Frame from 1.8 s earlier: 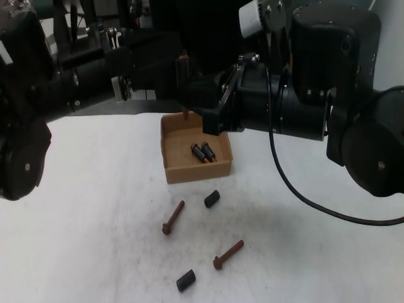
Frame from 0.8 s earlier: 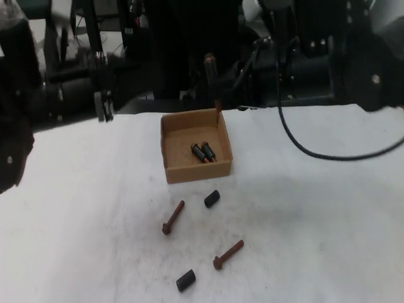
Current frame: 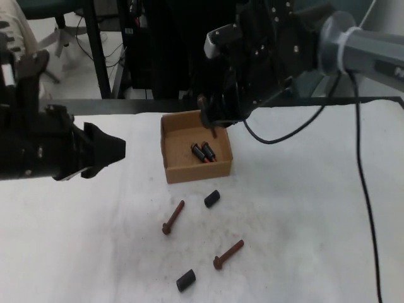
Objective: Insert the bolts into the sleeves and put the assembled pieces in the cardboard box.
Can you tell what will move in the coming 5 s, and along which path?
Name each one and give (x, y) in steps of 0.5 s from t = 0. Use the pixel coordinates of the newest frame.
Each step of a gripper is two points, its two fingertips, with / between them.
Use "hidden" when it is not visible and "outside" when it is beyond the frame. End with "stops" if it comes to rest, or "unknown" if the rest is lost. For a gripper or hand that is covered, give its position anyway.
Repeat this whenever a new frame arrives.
rusty bolt with black sleeve: (207, 115) (211, 118) (200, 123) (186, 129) (182, 122) (188, 142) (191, 156) stops
left gripper: (125, 149)/(122, 150) (110, 158)/(108, 159) (109, 159)/(107, 160) (109, 160)/(107, 160) (109, 160)/(107, 160) (109, 160)/(107, 161) (109, 161)/(107, 162) (135, 176)/(132, 174) (148, 189)/(148, 180) (143, 194)/(148, 177) (172, 237)/(169, 218)
right gripper: (204, 121)/(210, 116) (203, 121)/(213, 116) (191, 124)/(202, 120) (176, 129)/(188, 126) (174, 122)/(186, 119) (171, 121)/(186, 115) (183, 88)/(195, 83) outside outside (260, 158)/(257, 140) (280, 172)/(285, 156)

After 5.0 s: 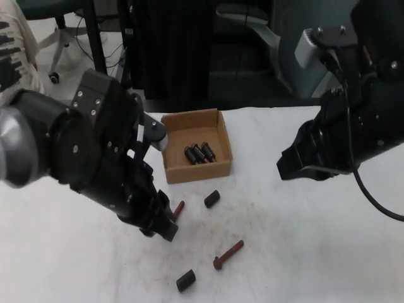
left gripper: (172, 237)/(169, 218) (199, 240)/(192, 213) (225, 286)/(215, 248) (236, 275)/(224, 241) (240, 273)/(227, 241) (239, 278)/(226, 245) (237, 287)/(224, 252) (240, 283)/(227, 249) (242, 280)/(229, 247) (240, 285)/(228, 252) (238, 258)/(229, 232)
right gripper: (280, 172)/(285, 156) (281, 179)/(288, 162) (282, 181)/(289, 163) (284, 187)/(291, 168) (285, 190)/(292, 170) stops

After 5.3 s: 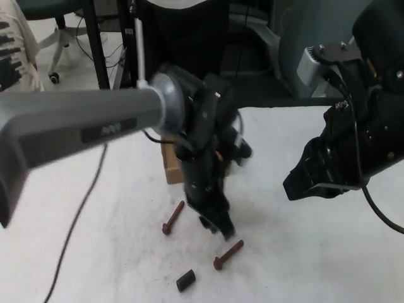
rusty bolt: (228, 255) (228, 255) (228, 255) (228, 255) (228, 255) (228, 254) (227, 252) (225, 250) (223, 251) (224, 227) (193, 83)
left gripper: (230, 237)/(222, 213) (173, 155)/(175, 143) (144, 194)/(139, 173) (123, 211)/(114, 187) (124, 207)/(115, 184) (128, 203)/(118, 182) (130, 201)/(121, 181) (132, 199)/(124, 181) (133, 200)/(126, 182) (133, 200)/(126, 182) (138, 191)/(133, 173)
right gripper: (286, 192)/(293, 174) (302, 177)/(308, 163) (265, 251)/(257, 235) (250, 302)/(228, 294) (258, 298)/(235, 268) (250, 291)/(232, 252) (248, 292)/(228, 255) (246, 292)/(224, 258) (242, 295)/(219, 259) (230, 269)/(219, 230) (198, 131)/(186, 88)

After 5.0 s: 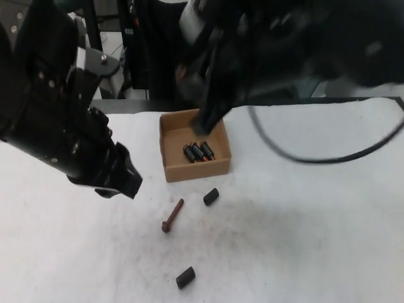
rusty bolt: (193, 83) hidden (333, 6) (333, 7) (332, 8) stops
left gripper: (138, 191)/(133, 173) (169, 209)/(171, 186) (178, 260)/(182, 233) (178, 293)/(179, 264) (181, 297)/(180, 266) (184, 302)/(182, 269) (185, 302)/(181, 272) (186, 302)/(180, 273) (186, 302)/(181, 275) (187, 302)/(182, 278) (189, 302)/(183, 282)

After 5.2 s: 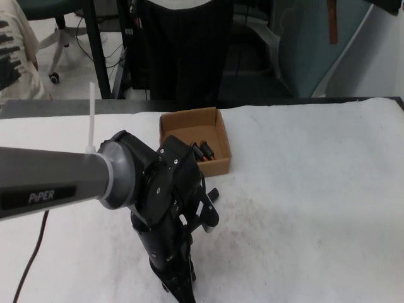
rusty bolt: (332, 10) (339, 5) (344, 2) (342, 2) hidden hidden (208, 14) (203, 20) (197, 13) (196, 7) (197, 4)
black sleeve: (187, 280) (194, 256) (202, 227) (205, 77) (203, 69) (194, 91) (185, 113) (181, 98) (179, 88) (181, 81) (175, 82)
left gripper: (190, 302)/(183, 283) (197, 281)/(190, 261) (205, 252)/(199, 235) (206, 92)/(203, 86) (205, 82)/(201, 85) (194, 103)/(191, 102) (183, 125)/(181, 120) (178, 110)/(176, 107) (175, 100)/(173, 98) (176, 94)/(174, 93) (171, 95)/(172, 96)
right gripper: outside outside outside outside outside outside (206, 0)/(210, 0) (200, 0)/(204, 3) stops

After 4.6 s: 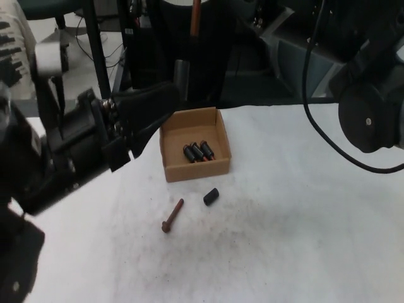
rusty bolt: (196, 6) (197, 4) (197, 5) (199, 8) (212, 8) (217, 7) (220, 6) (224, 5) (228, 4) stops
left gripper: (177, 93)/(175, 92) (170, 96)/(171, 97) (179, 118)/(173, 116) (170, 184)/(166, 183) (160, 214)/(158, 209) (170, 216)/(165, 213) (184, 214)/(176, 214) (202, 217)/(193, 206) (213, 221)/(204, 198) (220, 207)/(209, 185) (220, 210)/(209, 187)
right gripper: (198, 0)/(202, 0) (198, 0)/(203, 0) (198, 0)/(202, 0) (198, 0)/(203, 0) (210, 0)/(215, 0) (215, 0)/(220, 0) (218, 0)/(223, 0) (222, 0)/(226, 0) (226, 0)/(231, 0) stops

